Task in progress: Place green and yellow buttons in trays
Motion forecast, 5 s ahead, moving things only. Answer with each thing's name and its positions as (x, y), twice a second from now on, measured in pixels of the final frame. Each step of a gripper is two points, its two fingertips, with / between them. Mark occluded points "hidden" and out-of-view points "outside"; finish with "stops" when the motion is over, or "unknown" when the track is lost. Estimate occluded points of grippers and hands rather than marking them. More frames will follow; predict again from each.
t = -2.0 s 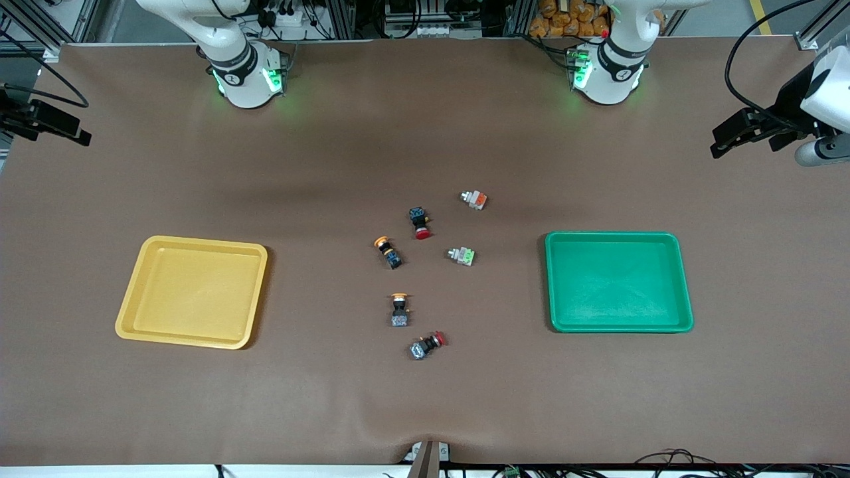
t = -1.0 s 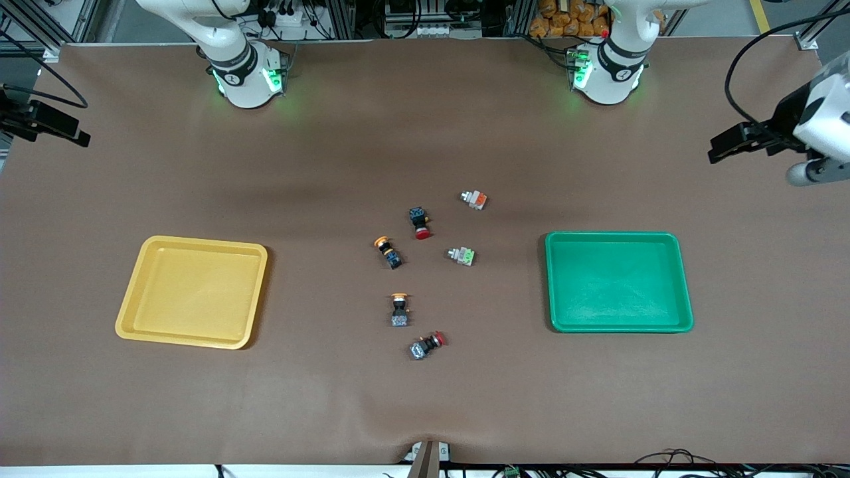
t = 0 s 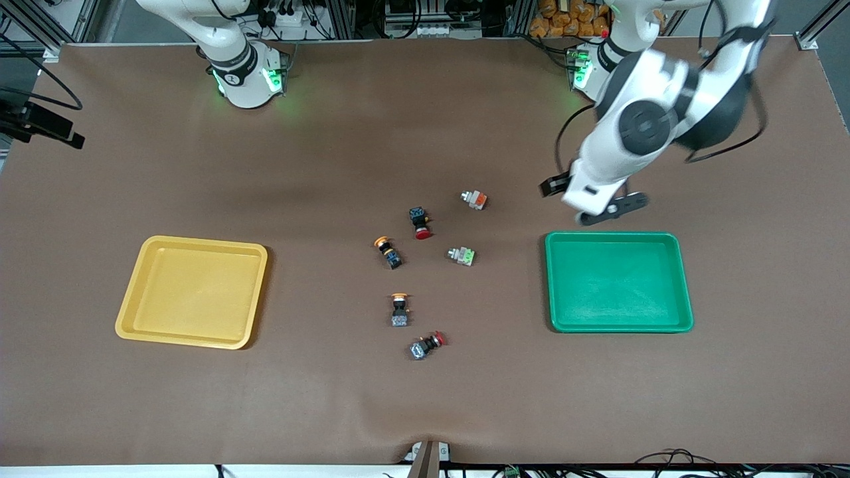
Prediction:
white button with orange block: (474, 199) (474, 199) hidden hidden hidden hidden hidden hidden hidden (640, 270) (640, 270)
robot's left gripper: (553, 193)/(592, 179) (485, 199)/(515, 178) (467, 207)/(488, 181) (469, 212)/(484, 185) (473, 210)/(481, 196) (531, 234)/(539, 221) (624, 265)/(635, 253) (636, 282)/(656, 261) (565, 279)/(589, 253) (476, 272)/(493, 243) (455, 272)/(467, 242)
robot's right gripper: (30, 137)/(81, 143) (26, 165)/(76, 173) (68, 210)/(115, 215) (145, 234)/(192, 232) (241, 257)/(282, 247) (328, 259)/(363, 242) (372, 257)/(403, 240) (381, 256)/(406, 244) (383, 261)/(394, 256) (290, 279)/(304, 277) (166, 298)/(182, 296)

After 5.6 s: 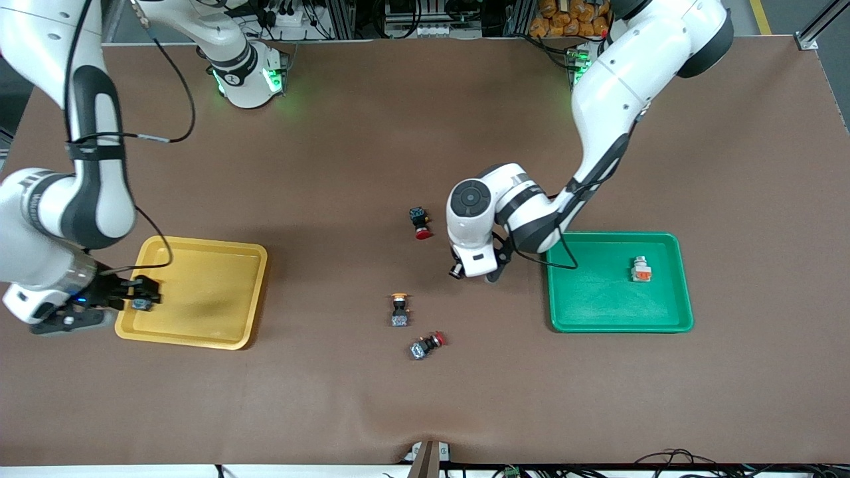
yellow-capped black button: (400, 309) (400, 309) (400, 309) (400, 309) (397, 311) (381, 322) (327, 310) (270, 296) (213, 282) (205, 280) (205, 280)
robot's left gripper: (465, 272)/(472, 259) (533, 279)/(543, 266) (573, 275)/(585, 262) (573, 282)/(601, 257) (563, 266)/(599, 243) (566, 249)/(609, 231) (612, 228)/(663, 214) (674, 206)/(729, 195) (734, 180)/(791, 170) (748, 143)/(804, 134) (734, 117)/(791, 110)
robot's right gripper: (121, 304)/(155, 298) (231, 316)/(267, 296) (310, 317)/(345, 306) (371, 303)/(405, 302) (382, 308)/(412, 304) (374, 322)/(390, 321) (279, 319)/(296, 320) (199, 278)/(216, 280) (156, 273)/(190, 276) (99, 235)/(144, 236) (39, 162)/(93, 163)

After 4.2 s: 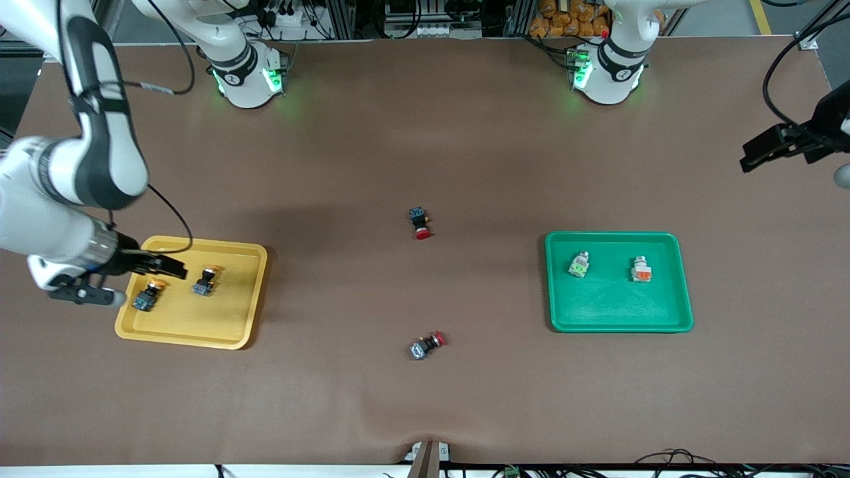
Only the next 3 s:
robot's left gripper: (746, 169)/(804, 159) (746, 132)/(802, 123) (727, 117)/(785, 110) (725, 119)/(783, 112) (730, 133)/(789, 126) stops
robot's right gripper: (143, 269)/(181, 273) (86, 214)/(133, 215) (28, 146)/(84, 147) (33, 157)/(87, 160) (40, 162)/(93, 164) stops

